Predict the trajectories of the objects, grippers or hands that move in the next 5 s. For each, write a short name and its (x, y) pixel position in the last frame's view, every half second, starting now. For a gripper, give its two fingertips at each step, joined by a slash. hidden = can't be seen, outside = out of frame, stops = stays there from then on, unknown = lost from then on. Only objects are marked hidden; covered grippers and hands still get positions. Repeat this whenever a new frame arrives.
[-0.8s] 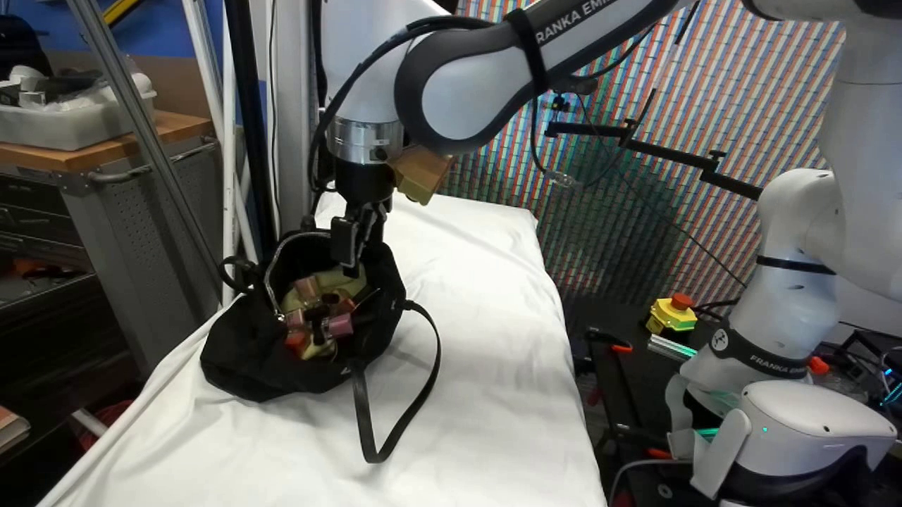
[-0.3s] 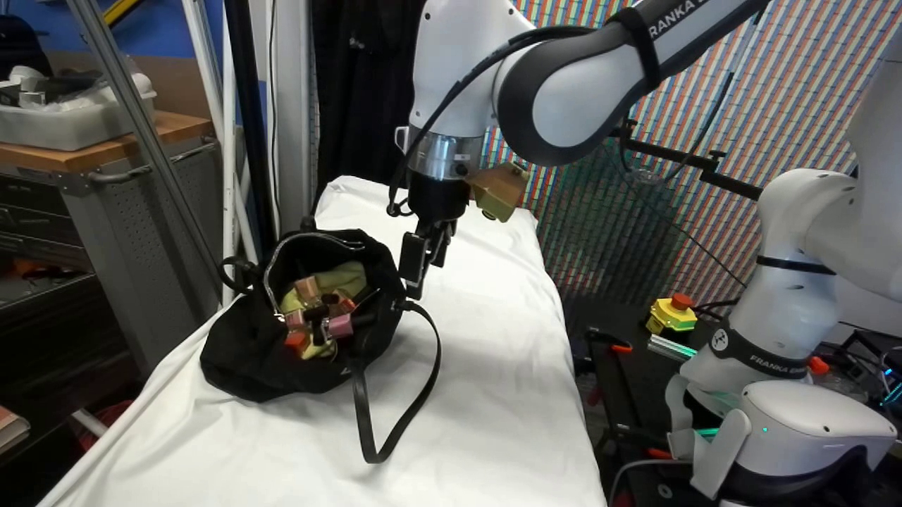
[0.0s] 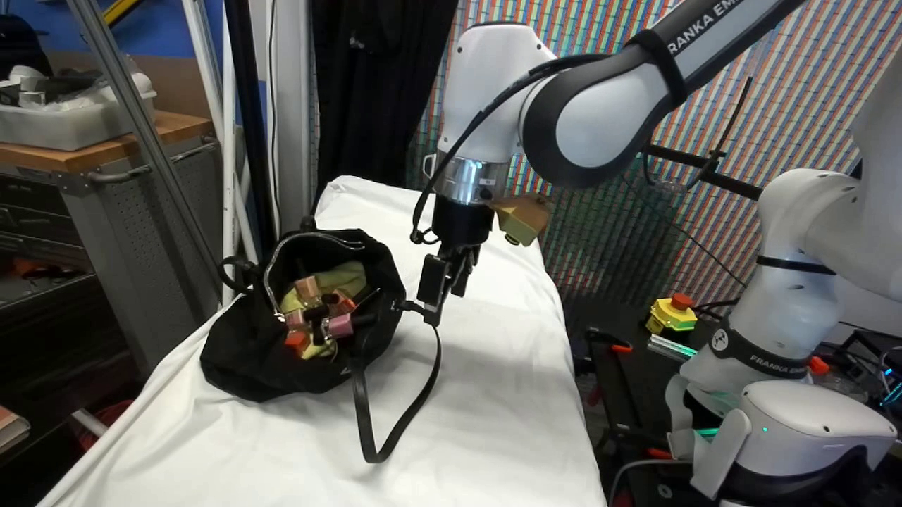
gripper: (456, 294)/(432, 322) (460, 321)/(439, 345) (441, 316)/(427, 340) (406, 310)/(399, 330) (419, 317)/(415, 335) (421, 305)/(420, 324) (432, 290)/(432, 311) (433, 296)/(431, 316) (412, 307)/(414, 326) (406, 328)/(411, 343) (415, 333)/(417, 339)

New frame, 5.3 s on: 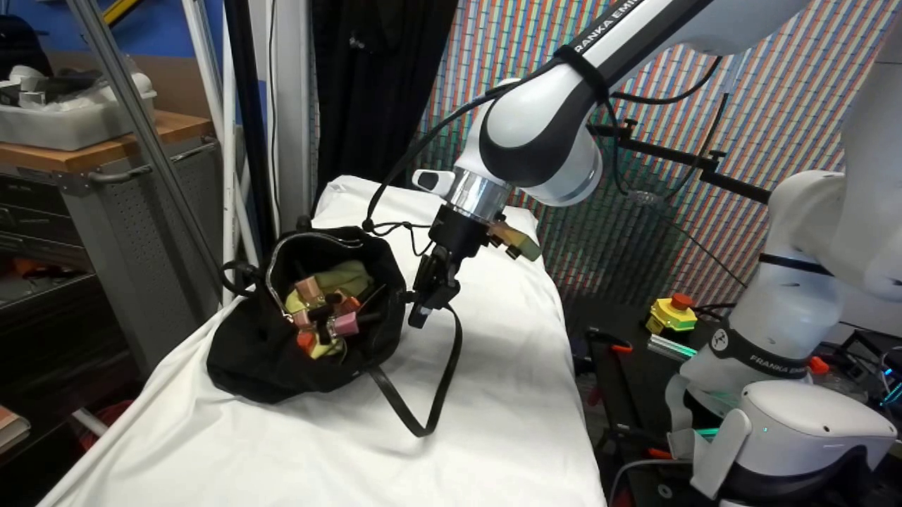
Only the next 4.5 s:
black handbag: (309, 315) (303, 306) (295, 293) (297, 293) (313, 301) (331, 305) (341, 309) stops
gripper: (414, 322)/(416, 327) (396, 274)/(396, 279) (363, 211)/(361, 214) (357, 194)/(354, 196) (377, 220)/(370, 226) (406, 231)/(393, 247) (445, 245)/(433, 266) (463, 242)/(448, 266) (505, 226)/(491, 251) (540, 208)/(534, 232)

